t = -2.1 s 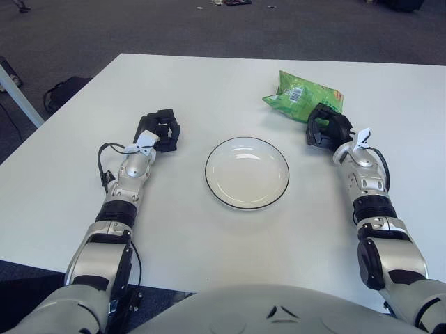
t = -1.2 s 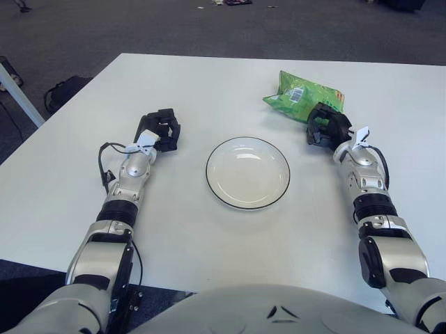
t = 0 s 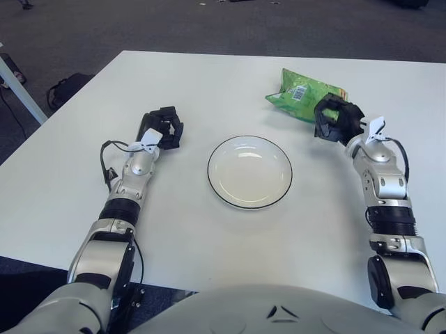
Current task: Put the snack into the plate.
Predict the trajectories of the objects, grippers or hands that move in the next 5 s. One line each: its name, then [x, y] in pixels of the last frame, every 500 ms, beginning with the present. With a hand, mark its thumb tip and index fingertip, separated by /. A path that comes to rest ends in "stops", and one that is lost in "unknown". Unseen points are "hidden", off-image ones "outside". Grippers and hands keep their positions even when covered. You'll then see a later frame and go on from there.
green snack bag: [307, 100] [307, 100] [307, 100] [307, 100] [307, 100] [307, 100] [307, 100] [308, 99] [310, 101] [307, 105] [311, 112]
right robot hand: [324, 123]/[316, 112] [333, 92]/[325, 82] [322, 73]/[325, 63] [315, 74]/[320, 55] [308, 75]/[312, 45] [300, 78]/[302, 42] [290, 96]/[293, 63] [286, 113]/[289, 84] [289, 113]/[291, 86] [295, 118]/[287, 91] [302, 111]/[290, 83]

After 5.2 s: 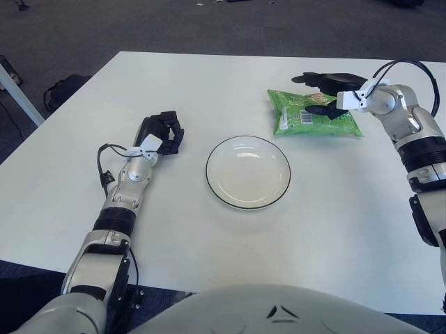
green snack bag: [313, 114] [313, 114] [311, 115] [309, 114] [310, 113] [314, 111] [316, 109] [315, 106] [292, 88] [266, 98] [243, 112]
right robot hand: [305, 109]/[291, 80] [304, 103]/[298, 70] [298, 115]/[297, 85] [295, 119]/[294, 93] [296, 117]/[297, 95] [300, 113]/[307, 93] [305, 109]/[311, 88] [306, 104]/[314, 83] [286, 88]/[293, 61] [267, 101]/[267, 70] [250, 117]/[242, 84]

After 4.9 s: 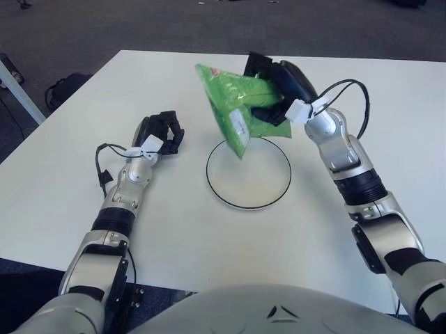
green snack bag: [245, 106] [236, 139] [236, 160] [240, 167] stops
white plate with dark rim: [248, 173] [248, 173] [252, 171] [255, 171] stops
right robot hand: [252, 111]/[245, 77] [244, 139]/[228, 110] [244, 159]/[222, 134] [254, 174]/[221, 144] [268, 165]/[221, 125] [284, 142]/[227, 94] [306, 126]/[252, 82] [300, 114]/[271, 81] [293, 103]/[289, 81] [296, 109]/[302, 92] [302, 121]/[313, 105]

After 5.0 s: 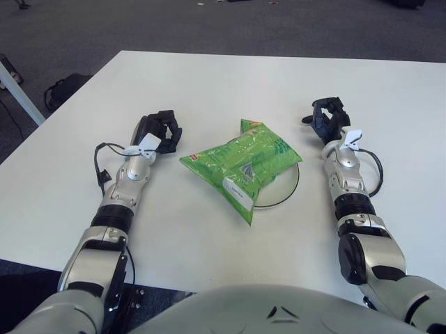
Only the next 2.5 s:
green snack bag: [242, 166] [244, 166] [246, 167] [249, 167] stops
left robot hand: [167, 132]/[180, 131] [165, 131]/[178, 130] [164, 130]/[176, 129] [164, 130]/[173, 125] [163, 130]/[172, 122] [163, 131]/[171, 122]
right robot hand: [302, 121]/[313, 105] [307, 124]/[319, 108] [313, 127]/[325, 111] [318, 130]/[326, 115] [321, 130]/[324, 120] [321, 131]/[323, 120]

